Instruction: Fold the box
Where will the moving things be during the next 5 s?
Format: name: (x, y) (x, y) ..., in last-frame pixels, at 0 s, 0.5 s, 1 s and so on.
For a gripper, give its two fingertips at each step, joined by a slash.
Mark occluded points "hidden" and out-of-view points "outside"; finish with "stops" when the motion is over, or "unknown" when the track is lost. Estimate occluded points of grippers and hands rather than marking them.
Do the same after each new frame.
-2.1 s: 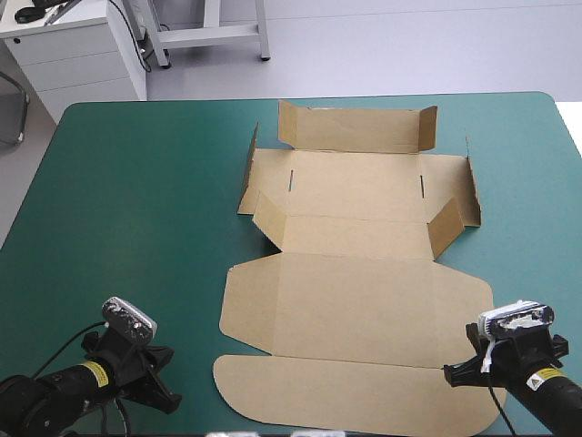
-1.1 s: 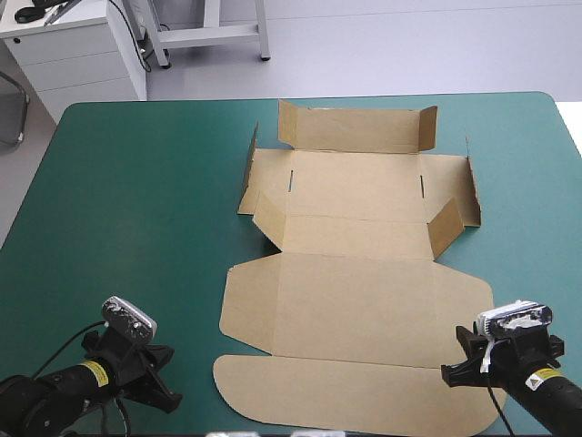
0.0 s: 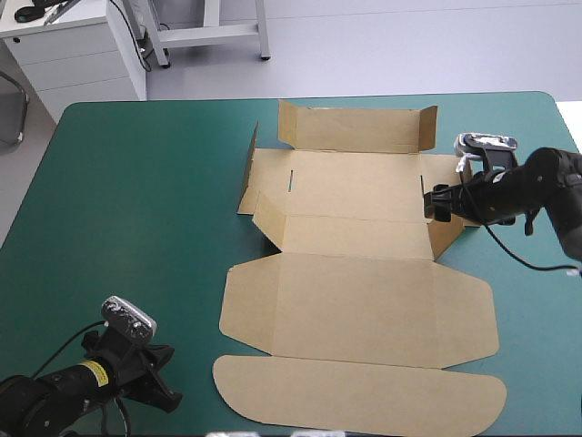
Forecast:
brown cardboard box: (358, 269) (361, 271) (363, 272) (354, 269) (343, 266) (331, 262) (322, 275) (321, 281) (320, 286) stops
left gripper: (169, 347)/(174, 351) (169, 347)/(174, 351) (169, 347)/(174, 351) (167, 328)/(172, 333) (165, 305)/(170, 309) (163, 281)/(167, 286) (162, 279)/(167, 283) (160, 276)/(166, 280) (159, 273)/(165, 278) (159, 272)/(165, 277) (161, 263)/(166, 268)
right gripper: (436, 188)/(438, 217) (438, 201)/(442, 220) (441, 214)/(445, 222) (407, 202)/(410, 208) (364, 185)/(366, 190) (320, 167)/(321, 171) (307, 185)/(308, 190) (323, 168)/(322, 188) (349, 151)/(349, 183) (436, 148)/(444, 169) (455, 195)/(463, 213)

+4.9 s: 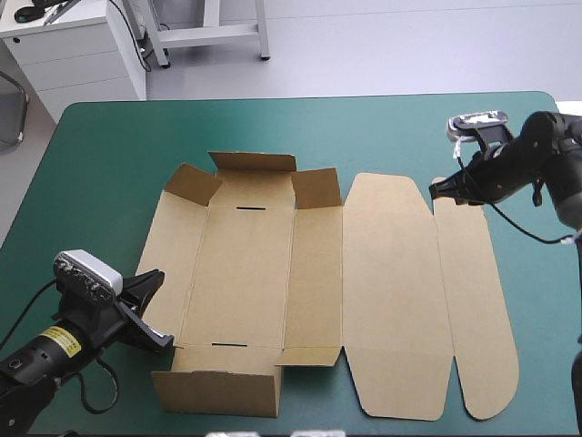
brown cardboard box: (320, 286) (320, 286) (320, 286) (320, 286) (320, 286) (320, 286) (320, 286) (320, 286) (320, 286) (323, 285) (315, 268)
left gripper: (159, 270)/(165, 275) (171, 221)/(174, 225) (144, 199)/(145, 206) (109, 180)/(110, 190) (85, 185)/(87, 198) (123, 218)/(121, 227) (172, 263)/(164, 273) (185, 280)/(165, 291) (188, 286)/(170, 295) (176, 289)/(171, 295) (172, 250)/(169, 256)
right gripper: (451, 180)/(458, 201) (477, 281)/(489, 286) (480, 295)/(492, 298) (482, 305)/(493, 306) (482, 301)/(492, 303) (482, 298)/(493, 299) (481, 296)/(492, 298) (476, 295)/(488, 297) stops

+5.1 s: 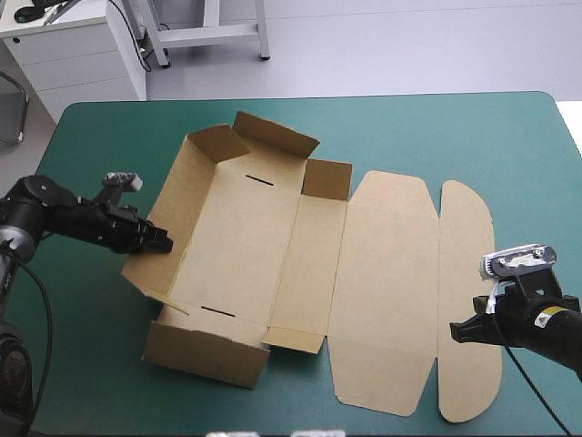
brown cardboard box: (314, 265) (316, 256) (324, 294) (326, 307) stops
left gripper: (172, 243)/(169, 249) (213, 172)/(212, 177) (264, 186)/(264, 191) (278, 213)/(278, 218) stops
right gripper: (475, 300)/(486, 301) (480, 276)/(490, 279) (483, 265)/(489, 272) (481, 250)/(486, 257) (477, 206)/(481, 214) (470, 168)/(474, 178) (450, 173)/(454, 182) (430, 178)/(434, 186) (425, 208)/(431, 216) (420, 245)/(425, 252) (397, 267)/(401, 275)

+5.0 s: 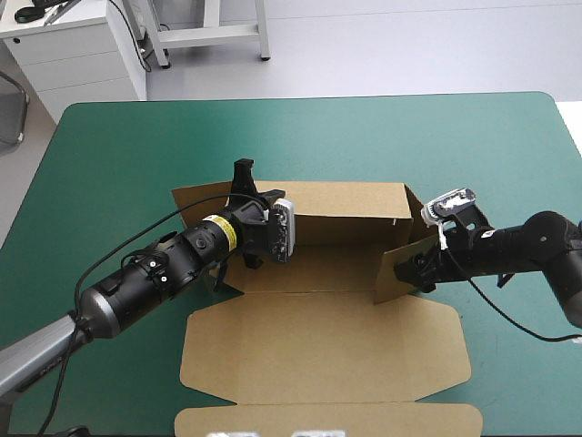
right gripper: (395, 269)/(399, 277) (382, 253)/(386, 261) (374, 237)/(378, 245) (387, 221)/(391, 229) (401, 205)/(405, 213) (412, 193)/(417, 201) (421, 185)/(426, 193) (429, 177)/(435, 184) (422, 186)/(427, 193) (408, 204)/(413, 211) (408, 228)/(414, 236)

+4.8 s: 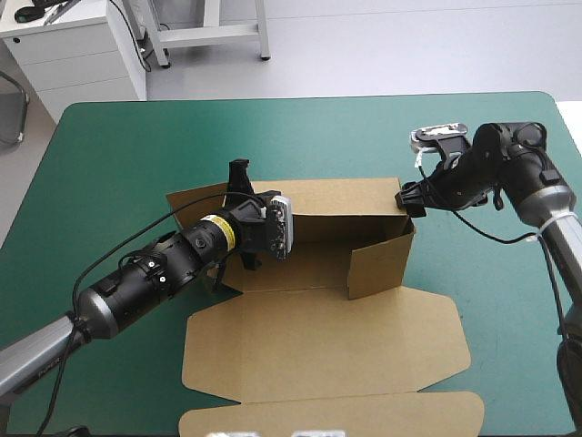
brown cardboard box: (321, 306) (319, 307) (319, 307) (315, 307) (321, 302) (340, 286) (345, 290) (346, 296) (346, 300) (347, 302) (348, 304)
left gripper: (276, 214)/(276, 219) (276, 214)/(276, 219) (276, 214)/(276, 219) (274, 213)/(274, 219) (280, 198)/(283, 231) (323, 184)/(325, 248) (317, 197)/(320, 260) (276, 180)/(282, 240) (181, 142)/(201, 171) (116, 158)/(126, 167) (102, 173)/(108, 178)
right gripper: (406, 208)/(412, 216) (408, 251)/(416, 259) (377, 251)/(382, 259) (381, 233)/(395, 236) (389, 219)/(400, 222) (406, 192)/(414, 194) (410, 191)/(417, 194) (409, 196)/(416, 198) (407, 200)/(414, 201) stops

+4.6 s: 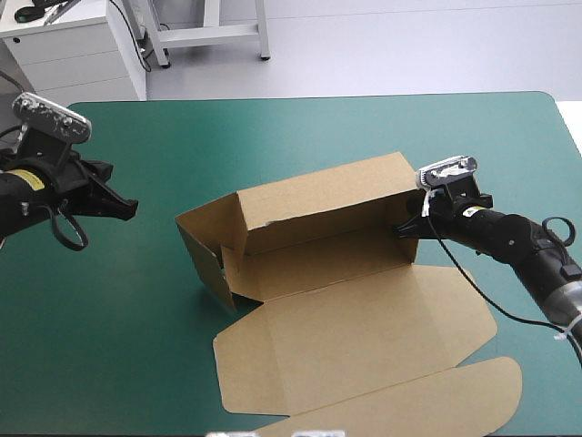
brown cardboard box: (347, 302) (348, 305) (349, 307) (344, 295) (339, 280) (336, 272) (339, 274) (350, 276) (357, 243) (369, 214) (385, 236)
left gripper: (105, 164)/(112, 169) (101, 175)/(107, 180) (97, 187)/(102, 192) (97, 188)/(101, 193) (97, 187)/(102, 191) (97, 187)/(102, 191) (97, 187)/(102, 191) (99, 190)/(103, 194) (93, 197)/(98, 201) (70, 196)/(75, 201) (112, 193)/(114, 199)
right gripper: (406, 202)/(414, 204) (409, 204)/(416, 206) (411, 206)/(419, 207) (399, 196)/(409, 196) (386, 182)/(400, 179) (380, 170)/(399, 167) (377, 191)/(391, 187) (385, 181)/(393, 178) (405, 150)/(413, 147) (444, 126)/(452, 124) (467, 137)/(475, 135)

